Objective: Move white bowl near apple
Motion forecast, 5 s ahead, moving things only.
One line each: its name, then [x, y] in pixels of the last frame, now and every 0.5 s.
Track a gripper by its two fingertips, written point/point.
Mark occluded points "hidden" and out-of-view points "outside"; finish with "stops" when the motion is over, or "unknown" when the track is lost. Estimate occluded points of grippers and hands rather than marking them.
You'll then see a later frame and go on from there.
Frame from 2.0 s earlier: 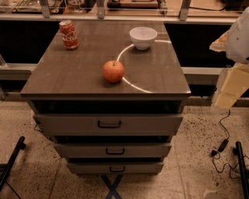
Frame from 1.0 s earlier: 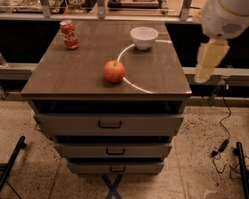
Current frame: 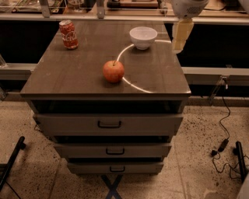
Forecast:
white bowl: [144, 38] [144, 38] [144, 38] [144, 38] [144, 38] [144, 38] [144, 38] [144, 38] [143, 35] [143, 31] [143, 27]
robot gripper with yellow fingers: [166, 1]/[176, 52] [162, 6]/[174, 55] [161, 9]/[171, 57] [159, 12]/[168, 57] [157, 16]/[164, 56] [152, 28]/[156, 50] [150, 30]/[153, 52] [148, 35]/[150, 47] [147, 36]/[149, 44] [147, 35]/[148, 42] [147, 34]/[147, 41]

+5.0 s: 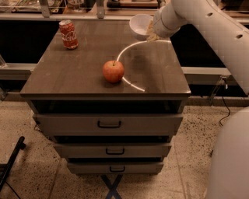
white bowl: [143, 27] [150, 31] [157, 35] [155, 47] [153, 59] [150, 67] [146, 70] [143, 72] [142, 73] [143, 75] [143, 75]
robot gripper with yellow fingers: [147, 34]/[147, 41] [156, 37]/[157, 44] [165, 39]/[167, 47] [163, 51]/[166, 58] [162, 62]/[166, 69] [160, 70]/[164, 78] [157, 73]/[161, 80] [154, 75]/[158, 82] [153, 76]/[157, 84] [147, 70]/[165, 93] [144, 53]/[183, 98]

